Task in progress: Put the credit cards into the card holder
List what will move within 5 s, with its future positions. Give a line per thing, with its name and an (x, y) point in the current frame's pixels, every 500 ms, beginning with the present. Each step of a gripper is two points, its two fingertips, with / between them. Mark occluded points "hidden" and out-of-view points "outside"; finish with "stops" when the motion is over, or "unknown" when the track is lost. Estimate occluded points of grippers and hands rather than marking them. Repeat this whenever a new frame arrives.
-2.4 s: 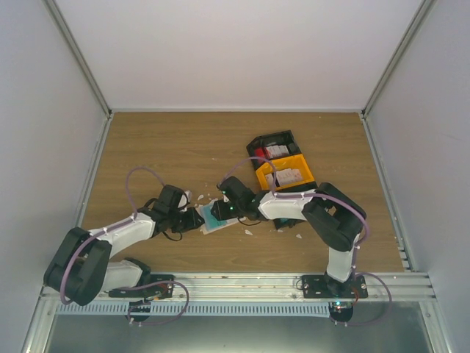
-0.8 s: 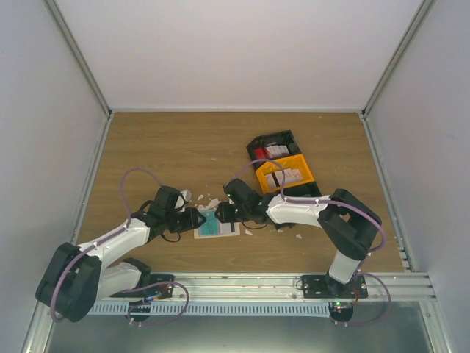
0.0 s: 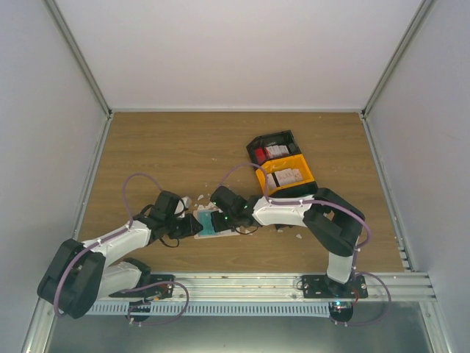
robot's left gripper: (198, 229)/(202, 227) (196, 228)/(204, 226) (196, 225)/(204, 223) (198, 228)/(202, 226) (198, 226)/(203, 225) (199, 224)/(203, 223) (199, 225)/(205, 224) (206, 223)/(211, 221) (199, 226)/(205, 223) stops

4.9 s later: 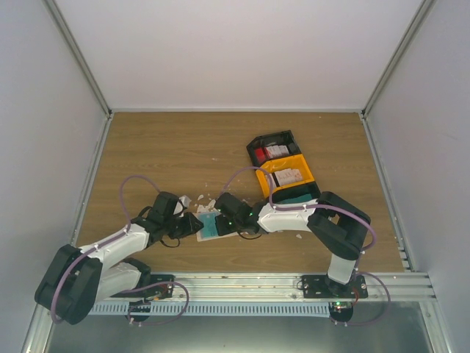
robot's left gripper: (198, 227)/(203, 225) (199, 228)/(204, 226) (200, 228)/(204, 226) (202, 228)/(206, 226) (208, 227)/(212, 225) (211, 228)/(218, 225) (229, 220)/(239, 217) (226, 213)/(238, 211) (253, 218)/(263, 216) (269, 216)/(274, 215) (270, 218)/(275, 217)
robot's right gripper: (219, 224)/(220, 224) (219, 224)/(220, 224) (219, 224)/(220, 224) (219, 224)/(220, 224) (220, 225)/(221, 225) (228, 212)/(230, 212) (262, 195)/(268, 195) (285, 198)/(299, 199) (283, 205)/(296, 204) (280, 203)/(288, 202) (282, 201)/(290, 201)

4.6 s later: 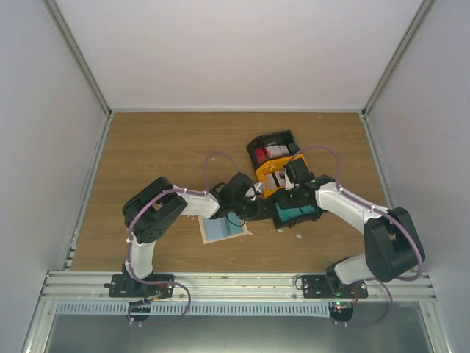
robot's right gripper: (279, 202)/(286, 201) (282, 203)/(291, 202) (283, 204)/(289, 203) (278, 202)/(284, 202) (274, 209)/(280, 208) (273, 210)/(282, 209) (272, 207)/(279, 206) (272, 209)/(279, 208) (272, 208)/(278, 207) (272, 207)/(277, 206) (276, 206)/(277, 205)

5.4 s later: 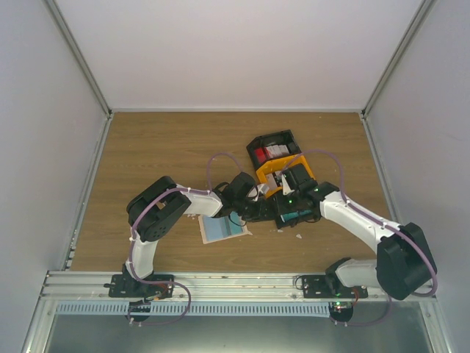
teal credit card: (295, 210) (294, 210) (293, 209) (290, 204) (289, 191) (259, 186) (248, 197) (241, 200) (225, 201) (211, 212) (213, 220)
robot's left gripper: (273, 218)/(276, 218) (273, 219)/(276, 218) (273, 219)/(276, 218) (272, 218)/(276, 217) (262, 204)/(275, 204) (232, 191)/(251, 193) (238, 198)/(247, 199) (243, 199)/(243, 199) (217, 201)/(218, 201) (206, 214)/(206, 214) (212, 222)/(212, 221)
robot's right gripper: (276, 205)/(277, 205) (276, 206)/(278, 206) (277, 205)/(278, 205) (286, 197)/(286, 197) (291, 184)/(291, 184) (265, 179)/(266, 179) (252, 190)/(252, 190) (253, 193)/(253, 193) (257, 196)/(264, 195) (243, 211)/(256, 208) (240, 223)/(253, 219)

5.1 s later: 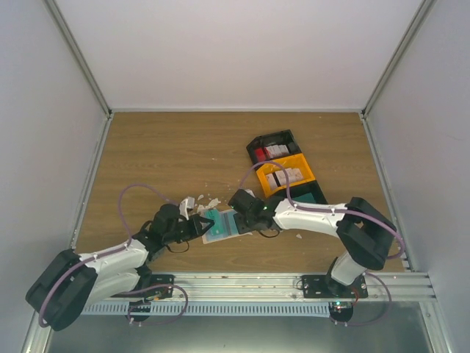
beige card holder with clear sleeves: (224, 226) (224, 226) (224, 226) (224, 226) (224, 226) (224, 226) (224, 226) (224, 226) (223, 226) (219, 228) (211, 230)
teal credit card: (214, 222) (215, 224) (216, 225) (217, 223) (218, 226) (219, 226) (222, 226) (228, 224) (228, 225) (223, 226) (217, 228)
robot's left gripper: (212, 222)/(212, 222) (213, 224)/(213, 224) (215, 225)/(215, 225) (215, 221)/(215, 221) (217, 225)/(218, 224) (218, 226)/(219, 226) (218, 227)/(219, 226) (224, 225)/(225, 224) (223, 226)/(229, 222) (217, 227)/(230, 223) (210, 232)/(224, 227)
robot's right gripper: (238, 224)/(251, 220) (238, 226)/(250, 223) (238, 226)/(248, 223) (238, 226)/(247, 224) (238, 226)/(247, 224) (238, 226)/(246, 225) (238, 226)/(246, 225) (238, 226)/(246, 225) (238, 226)/(245, 225) (235, 226)/(242, 225) (233, 227)/(240, 226)

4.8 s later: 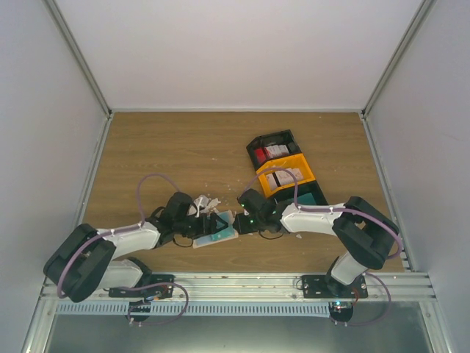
beige card holder with clear sleeves: (214, 229) (205, 232) (204, 235) (212, 230) (212, 230) (211, 230) (210, 230) (210, 231) (211, 232) stops
teal credit card: (220, 227) (212, 230) (211, 234) (219, 230) (220, 229) (217, 229) (216, 229) (216, 230) (219, 231) (222, 233) (222, 233)
robot's left gripper: (212, 229)/(227, 225) (203, 232)/(220, 227) (202, 236)/(213, 233) (212, 231)/(224, 228) (213, 230)/(222, 228) (211, 230)/(221, 228) (202, 229)/(210, 228) (205, 231)/(209, 230) (208, 233)/(212, 232) (214, 236)/(218, 236) (207, 226)/(219, 225)
robot's right gripper: (234, 226)/(241, 225) (234, 229)/(241, 228) (235, 228)/(243, 227) (236, 227)/(246, 226) (224, 230)/(236, 225) (225, 232)/(237, 226) (224, 231)/(236, 225) (224, 234)/(237, 229) (223, 234)/(235, 229) (223, 234)/(235, 229) (237, 216)/(252, 213)

